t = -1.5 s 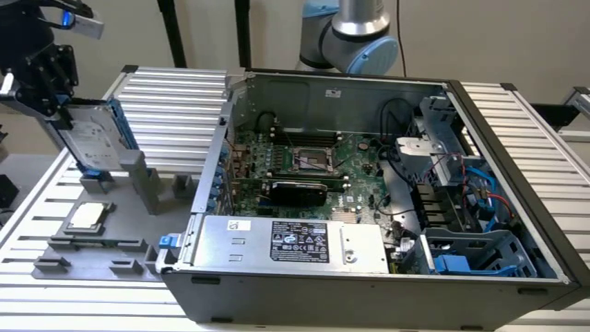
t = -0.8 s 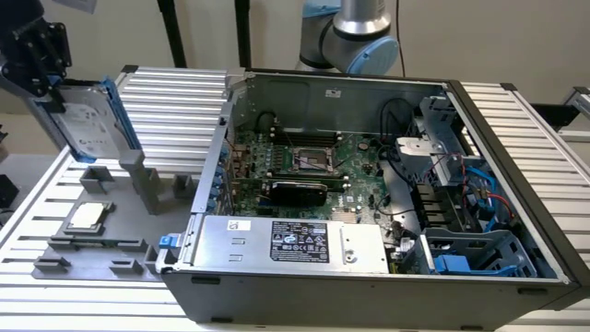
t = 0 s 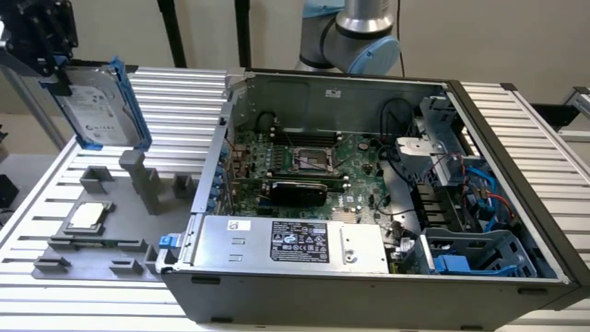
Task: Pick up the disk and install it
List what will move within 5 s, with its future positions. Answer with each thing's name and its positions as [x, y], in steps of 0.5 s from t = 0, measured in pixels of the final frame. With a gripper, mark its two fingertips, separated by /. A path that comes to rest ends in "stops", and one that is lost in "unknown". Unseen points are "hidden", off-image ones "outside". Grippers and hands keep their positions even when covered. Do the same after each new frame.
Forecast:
hard disk in blue caddy: [100, 106] [111, 96] [122, 87] [132, 75] [143, 64] [156, 63] [168, 64] [181, 66] [197, 69] [216, 73] [236, 77]
gripper: [57, 93]/[57, 93] [73, 83]/[73, 83] [89, 71]/[89, 71] [103, 56]/[103, 56] [118, 42]/[118, 42] [136, 39]/[136, 39] [154, 39]/[154, 39] [173, 42]/[173, 42] [193, 45]/[193, 45] [215, 49]/[215, 49] [236, 53]/[236, 53]

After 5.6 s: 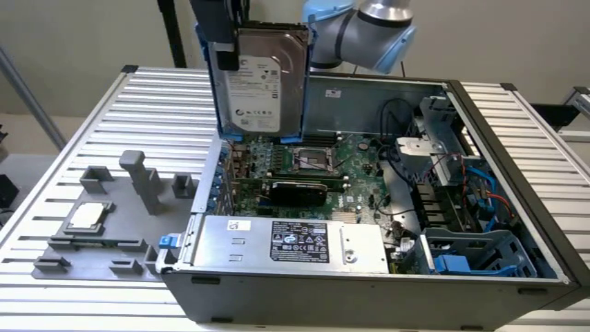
hard disk in blue caddy: [259, 83] [282, 89] [299, 92] [322, 98] [343, 104] [361, 111] [380, 117] [399, 126] [418, 136] [437, 145] [459, 154]
gripper: [262, 58]/[262, 58] [283, 61]/[283, 61] [304, 65]/[304, 65] [325, 69]/[325, 69] [345, 72]/[345, 72] [363, 78]/[363, 78] [379, 84]/[379, 84] [394, 90]/[394, 90] [410, 97]/[410, 97] [426, 105]/[426, 105] [445, 114]/[445, 114]

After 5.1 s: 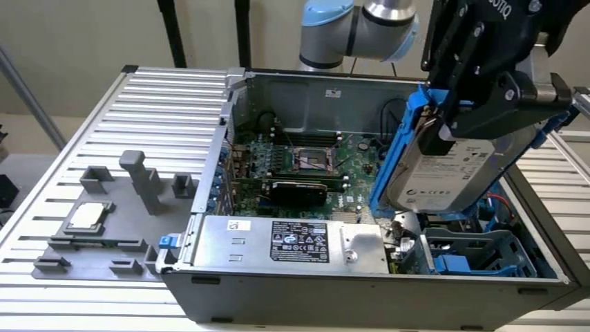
hard disk in blue caddy: [464, 156] [481, 166] [502, 172] [520, 177] [534, 181] [537, 182] [537, 182] [536, 182] [533, 185] [525, 191] [517, 197]
gripper: [448, 116]/[448, 116] [465, 123]/[465, 123] [485, 127]/[485, 127] [502, 128]/[502, 128] [517, 129]/[517, 129] [519, 129]/[519, 129] [519, 130]/[519, 130] [519, 130]/[519, 130] [517, 132]/[517, 132] [511, 138]/[511, 138] [506, 143]/[506, 143]

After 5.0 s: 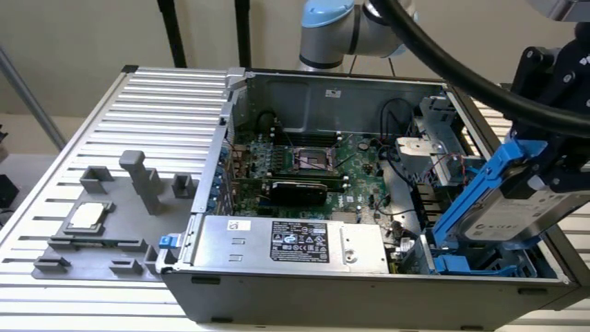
hard disk in blue caddy: [517, 197] [513, 201] [508, 205] [503, 208] [497, 213] [492, 218] [489, 221] [485, 225] [482, 228] [480, 231] [478, 234]
gripper: [506, 143]/[506, 143] [501, 148]/[501, 148] [498, 151]/[498, 151] [495, 155]/[495, 155] [491, 159]/[491, 159] [486, 162]/[486, 162] [480, 165]/[480, 165] [475, 168]/[475, 168] [471, 170]/[471, 170] [467, 174]/[467, 174] [466, 176]/[466, 176]

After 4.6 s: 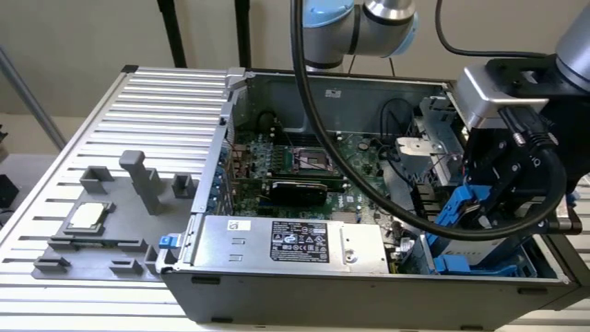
hard disk in blue caddy: [479, 231] [477, 234] [476, 236] [474, 238] [473, 239] [470, 242] [466, 248] [462, 254] [457, 260] stops
gripper: [467, 174]/[467, 174] [465, 177]/[465, 177] [463, 179]/[463, 179] [462, 181]/[462, 181] [460, 183]/[460, 183] [451, 162]/[477, 200] [449, 154]/[483, 206] [449, 154]/[483, 206] [449, 154]/[483, 206] [449, 154]/[483, 206] [456, 149]/[491, 201]

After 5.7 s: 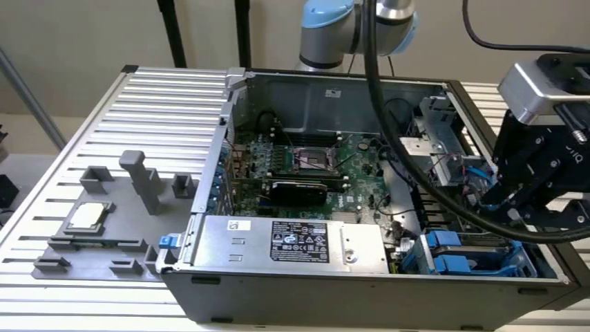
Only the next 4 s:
gripper: [484, 167]/[484, 167] [493, 165]/[493, 165] [493, 164]/[493, 164] [487, 162]/[487, 162] [483, 166]/[483, 166] [472, 147]/[496, 183] [464, 141]/[497, 189] [467, 146]/[500, 195] [472, 150]/[506, 202]

